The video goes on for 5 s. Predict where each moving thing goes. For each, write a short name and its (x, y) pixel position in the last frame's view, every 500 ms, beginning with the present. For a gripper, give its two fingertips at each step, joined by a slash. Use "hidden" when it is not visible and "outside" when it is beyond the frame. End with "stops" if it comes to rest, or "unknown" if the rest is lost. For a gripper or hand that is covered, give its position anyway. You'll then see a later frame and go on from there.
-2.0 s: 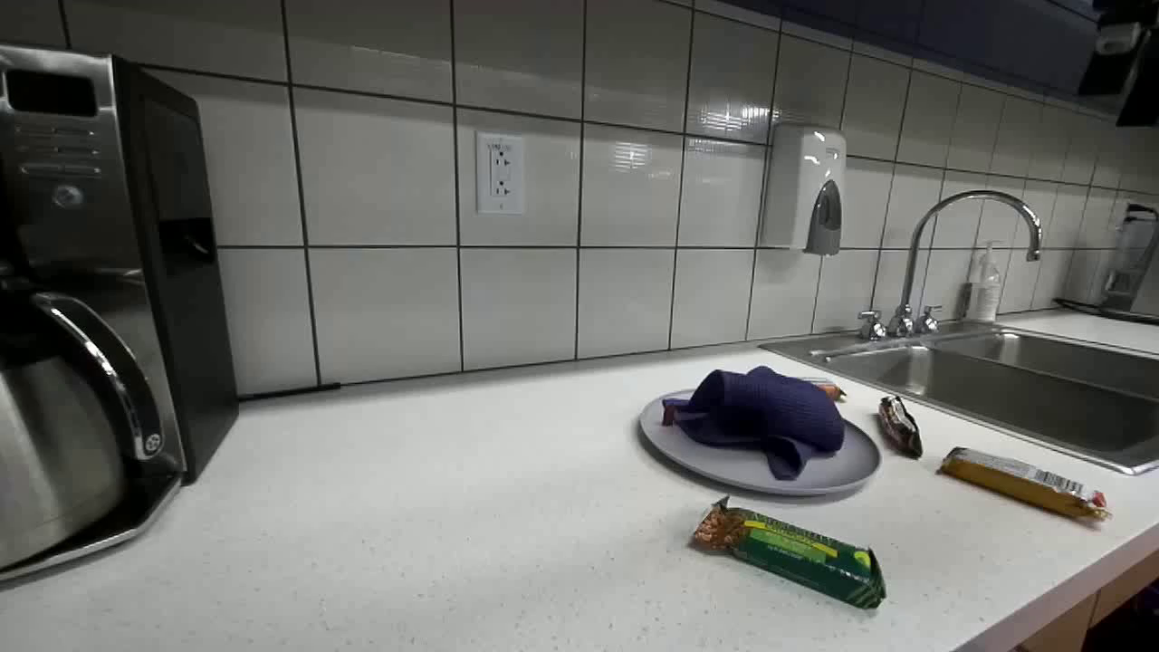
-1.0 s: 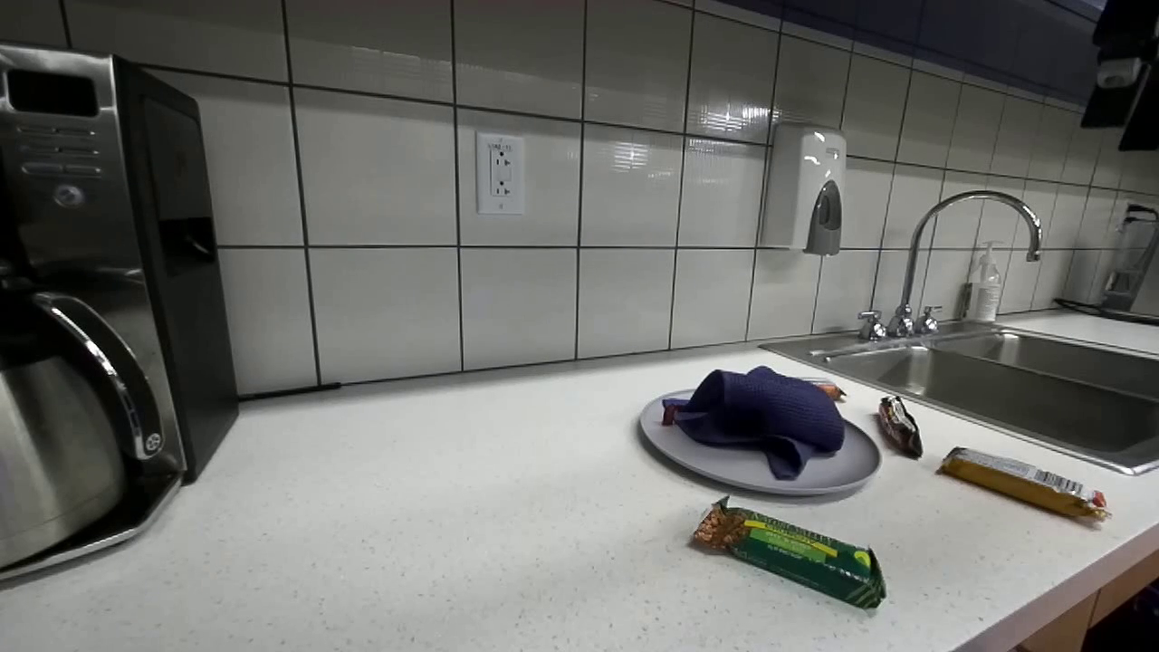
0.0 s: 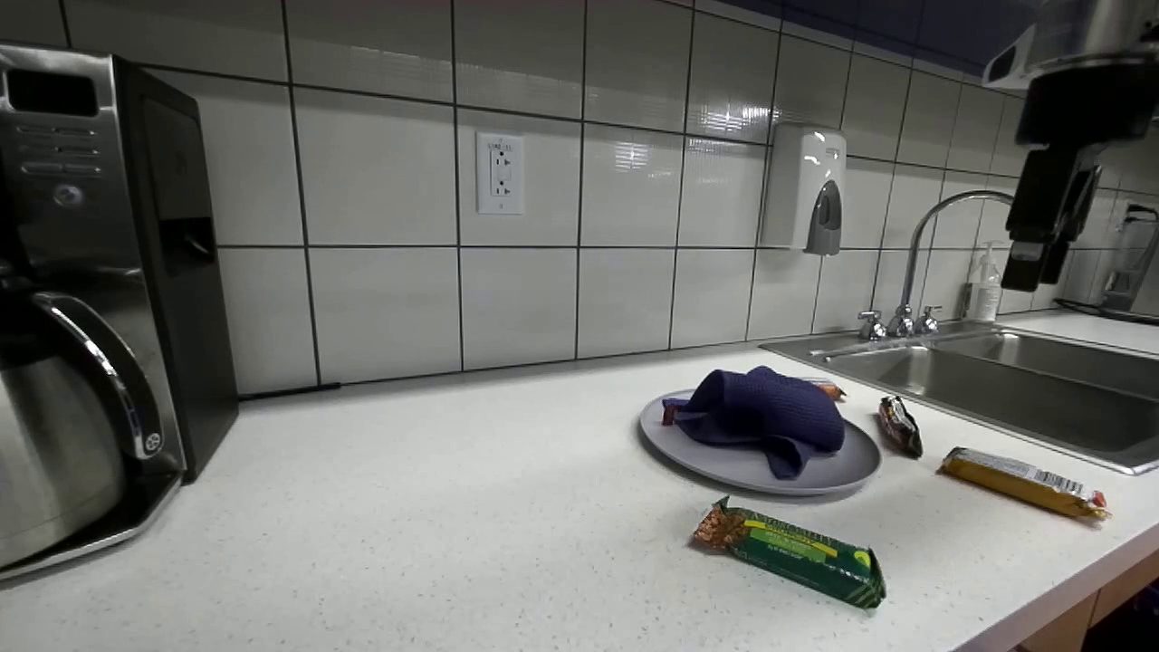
purple cloth: (761, 415) (761, 415) (761, 415) (761, 415) (761, 415) (761, 415) (761, 415) (761, 416) (764, 417) (764, 410) (758, 381)
gripper: (1035, 283)/(1021, 292) (984, 330)/(982, 348) (925, 342)/(936, 367) (863, 361)/(871, 391) (823, 377)/(828, 409) (809, 389)/(815, 422) (809, 396)/(814, 429) (799, 401)/(802, 428) (802, 417)/(802, 425) (805, 417)/(805, 419) (800, 365)/(800, 367)

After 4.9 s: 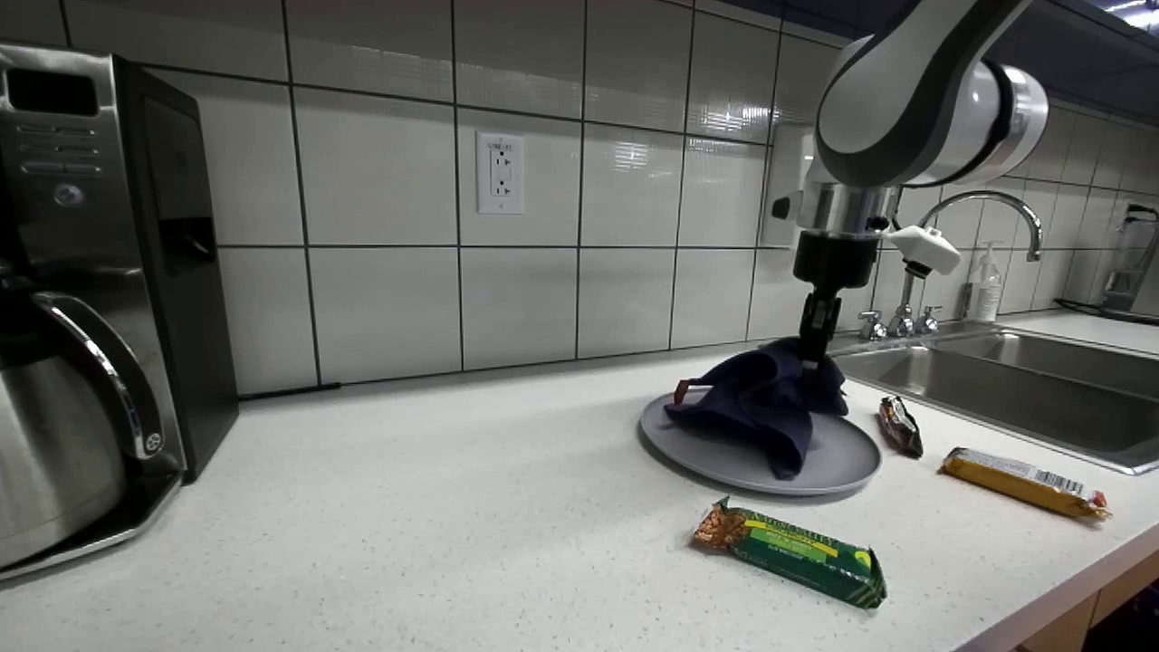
purple cloth: (764, 395) (740, 342) (695, 326) (633, 329) (596, 368) (588, 388) (577, 394) stops
gripper: (805, 384)/(805, 386) (779, 325)/(778, 326) (735, 310)/(734, 312) (674, 315)/(672, 316) (639, 350)/(638, 351) (632, 377)/(630, 379) (615, 383)/(613, 385) (623, 360)/(607, 373) (681, 329)/(658, 344) (734, 321)/(713, 334) (735, 322)/(715, 336)

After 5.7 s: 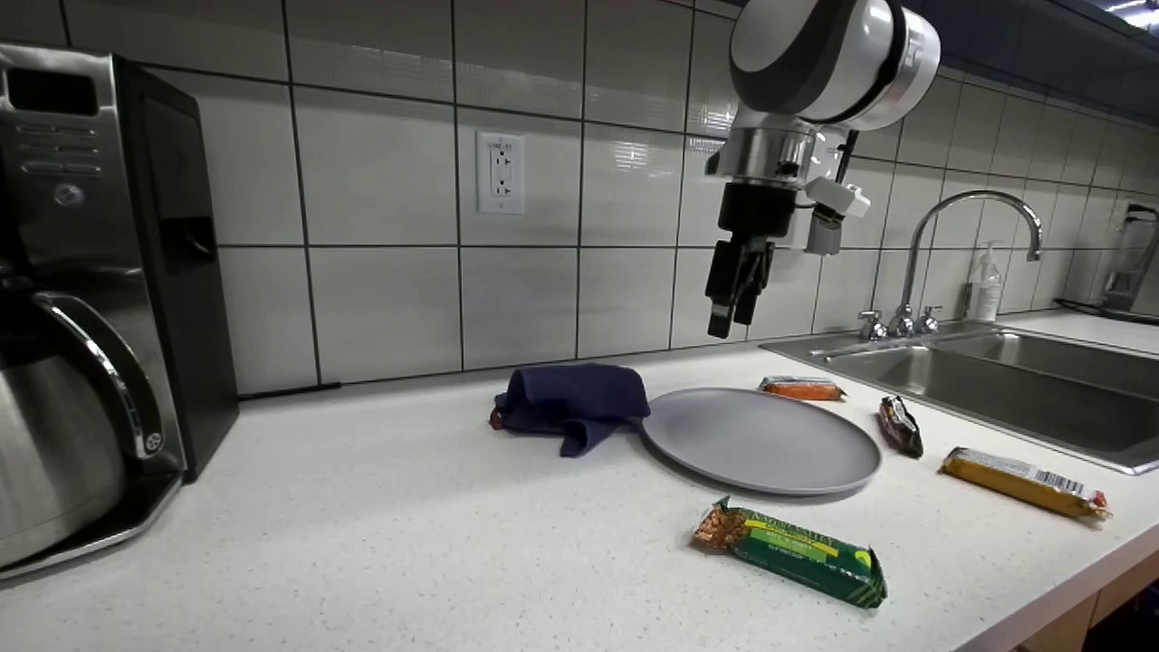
orange snack bar: (802, 389) (802, 389) (802, 389) (802, 389) (802, 389) (802, 389) (802, 389) (802, 389) (801, 388) (799, 385) (784, 362)
gripper: (739, 323)/(720, 337) (769, 320)/(759, 335) (800, 328)/(796, 344) (813, 340)/(814, 358) (815, 347)/(817, 365) (811, 360)/(812, 378) (804, 369)/(804, 388) (800, 372)/(801, 392) (798, 384)/(799, 395) (797, 383)/(798, 392) (785, 361)/(786, 370)

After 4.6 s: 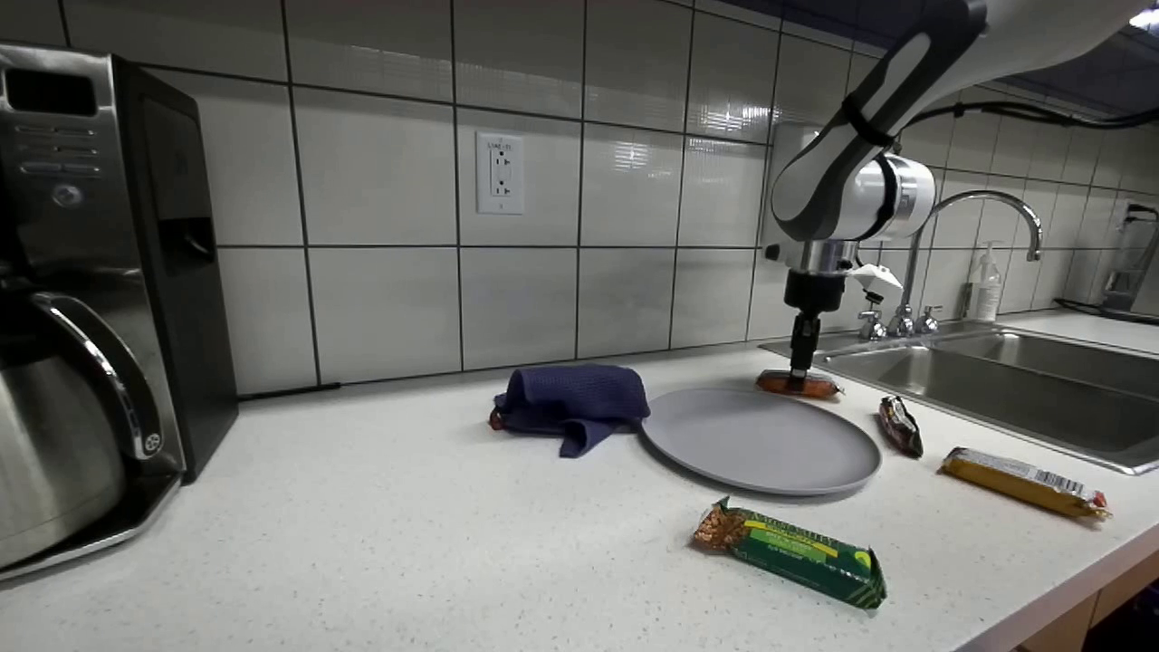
orange snack bar: (799, 384) (781, 357) (758, 357) (734, 364) (724, 374) (734, 389) (742, 406) stops
gripper: (796, 382)/(797, 390) (780, 355)/(781, 364) (757, 349)/(758, 358) (732, 361)/(733, 370) (717, 373)/(719, 382) (729, 388)/(733, 398) (739, 394)/(743, 407) (738, 371)/(743, 392) (753, 349)/(749, 367) (788, 339)/(772, 354) (795, 338)/(778, 353)

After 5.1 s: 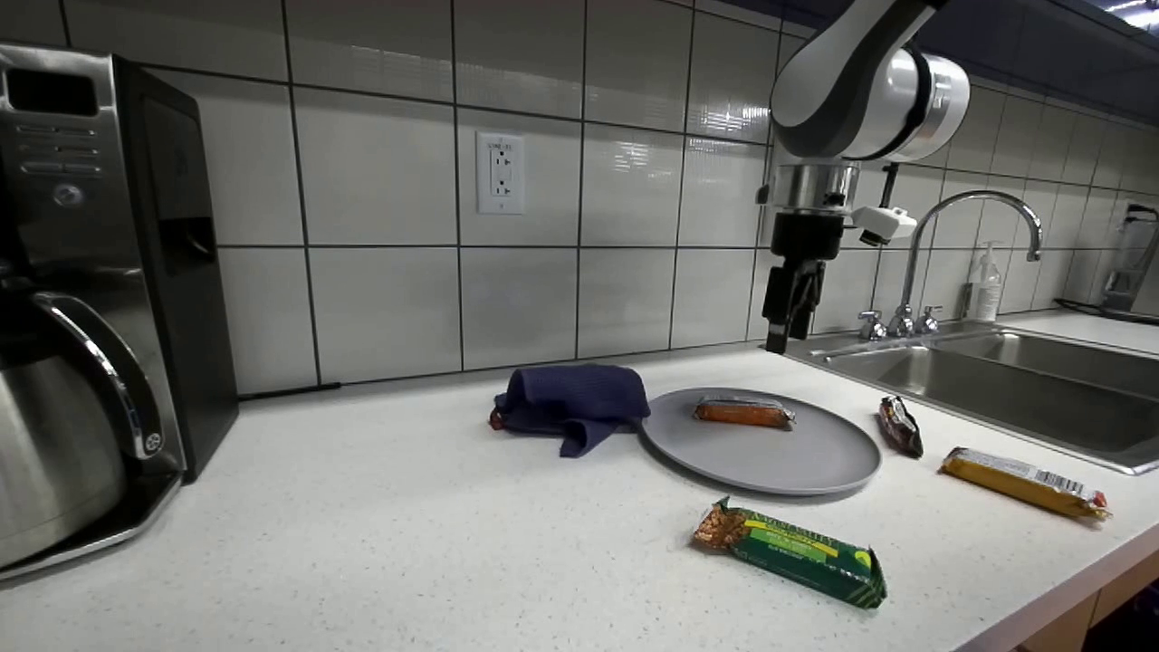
gripper: (795, 339)/(778, 353) (809, 338)/(783, 354) (835, 340)/(793, 357) (865, 345)/(811, 362) (890, 348)/(830, 365) (892, 349)/(831, 366) (893, 356)/(832, 373) (906, 360)/(841, 375) (935, 368)/(865, 382) (947, 385)/(876, 397) (937, 408)/(866, 418)

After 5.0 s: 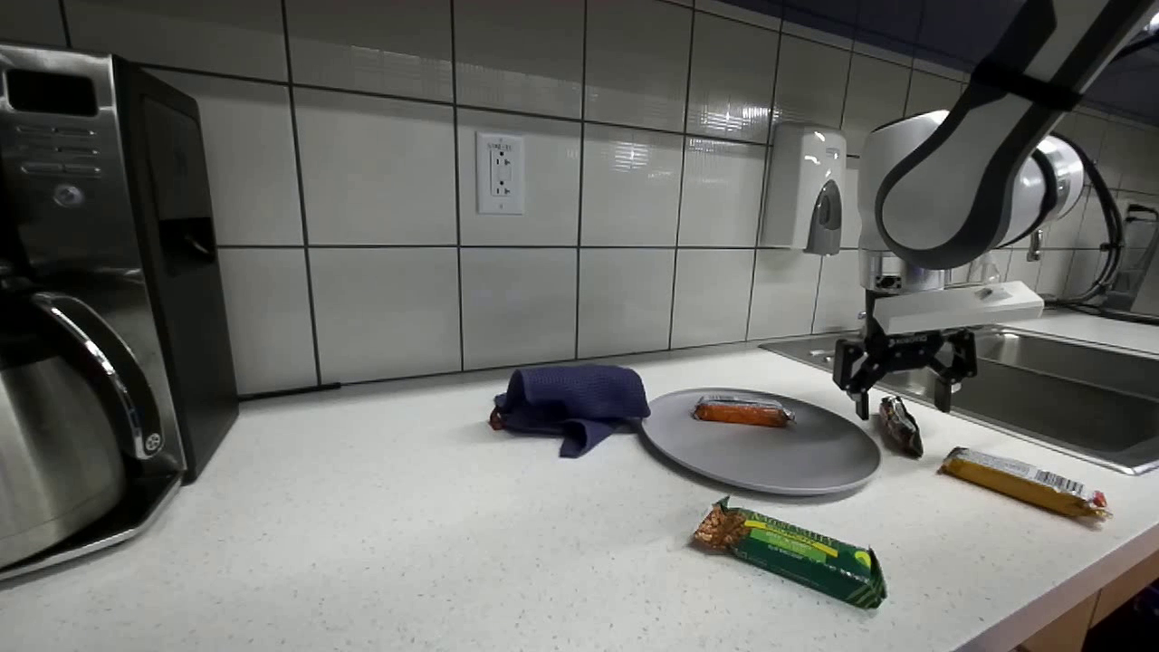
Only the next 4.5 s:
dark brown snack bar: (900, 426) (901, 426) (907, 427) (888, 419) (869, 410) (850, 403) (843, 414) (845, 428) (834, 437) (828, 438)
gripper: (937, 408)/(866, 418) (940, 415)/(871, 423) (919, 425)/(889, 428) (901, 415)/(882, 418) (876, 392)/(861, 395) (850, 398)/(837, 401) (842, 408)/(829, 411) (846, 424)/(834, 427) (857, 414)/(811, 427) (860, 385)/(797, 403)

